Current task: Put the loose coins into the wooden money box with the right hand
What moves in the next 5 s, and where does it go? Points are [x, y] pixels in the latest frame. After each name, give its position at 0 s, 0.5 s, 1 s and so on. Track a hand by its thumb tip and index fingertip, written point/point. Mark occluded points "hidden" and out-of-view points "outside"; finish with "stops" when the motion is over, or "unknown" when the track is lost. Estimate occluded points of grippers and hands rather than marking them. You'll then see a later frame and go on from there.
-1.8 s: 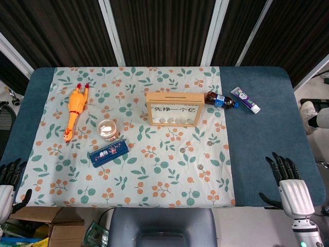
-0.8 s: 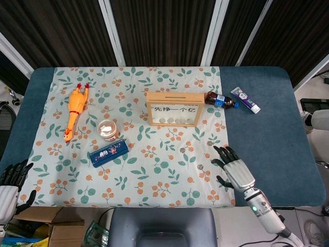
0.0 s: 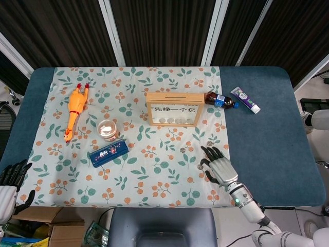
silver coin: [200, 167] [200, 167] [200, 167] [200, 167] [200, 168] [200, 167] [201, 157] [202, 111] [191, 91] [182, 94] [180, 97]
left robot hand: [33, 191]/[31, 164] [33, 191]/[31, 163] [32, 190]/[30, 163] [30, 190]/[27, 163] [28, 190]/[23, 163] [27, 190]/[23, 163] [28, 190]/[23, 163] [30, 189]/[27, 162] [29, 187]/[26, 160] stops
right robot hand: [206, 171]/[201, 164] [205, 172]/[200, 165] [204, 173]/[199, 166] [202, 171]/[199, 166] [200, 170]/[200, 167] [200, 169]/[200, 167] [200, 158]/[200, 156] [202, 113]/[203, 110] [190, 92]/[191, 89] [182, 95]/[183, 93] [179, 98]/[180, 96]

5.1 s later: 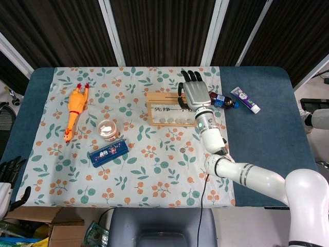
silver coin: [180, 97] [177, 112] [176, 121] stops
left robot hand: [29, 187]/[25, 160] [29, 186]/[26, 160] [30, 186]/[27, 160] [30, 187]/[27, 160] [28, 187]/[24, 160] [27, 187]/[23, 160] [26, 187]/[21, 160] [25, 187]/[20, 160] [23, 187]/[18, 160] [22, 188]/[16, 160] [21, 188]/[15, 161]
right robot hand: [179, 98]/[180, 96] [180, 104]/[178, 94] [191, 126]/[187, 112] [202, 156]/[198, 144] [191, 158]/[187, 149] [186, 156]/[182, 149] [185, 155]/[182, 149] [184, 155]/[182, 149] [183, 154]/[181, 150] [182, 153]/[181, 150] [181, 152]/[181, 150]

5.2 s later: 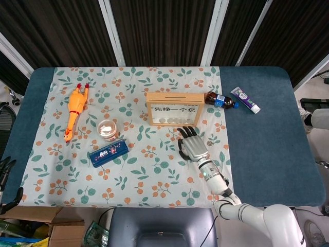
silver coin: [181, 150] [175, 142] [174, 107] [186, 92] [187, 96] [186, 97] [184, 97] [183, 97] [182, 105] [182, 118] [181, 121]
right robot hand: [180, 151]/[180, 149] [175, 143]/[175, 140] [173, 109]/[174, 106] [185, 93]/[186, 91] [186, 97]/[187, 94] [185, 98]/[186, 96] [184, 98]/[184, 95] [183, 98]/[183, 95] [182, 100]/[180, 92] [182, 103]/[177, 85] [208, 144]/[204, 125]

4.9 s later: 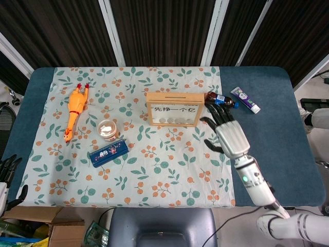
right robot hand: [205, 140]/[200, 119] [220, 158]/[217, 147] [220, 152]/[220, 144] [214, 150]/[214, 142] [211, 148]/[211, 142] [211, 147]/[210, 142] [211, 146]/[210, 142] [210, 146]/[209, 142] [210, 145]/[209, 142] [209, 144]/[209, 142] [207, 143]/[208, 141]

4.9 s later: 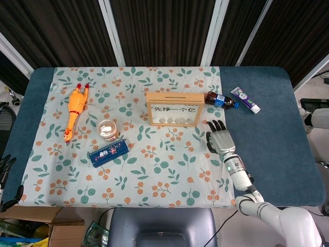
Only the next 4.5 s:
silver coin: [209, 143] [208, 140] [197, 131] [190, 100] [185, 92] [182, 96] [179, 106] [174, 120] stops
right robot hand: [208, 144]/[208, 142] [207, 141]/[207, 139] [196, 132]/[197, 130] [189, 101]/[190, 98] [184, 93]/[185, 90] [182, 97]/[182, 94] [182, 98]/[181, 89] [191, 106]/[188, 82] [230, 143]/[231, 109] [269, 179]/[277, 145]

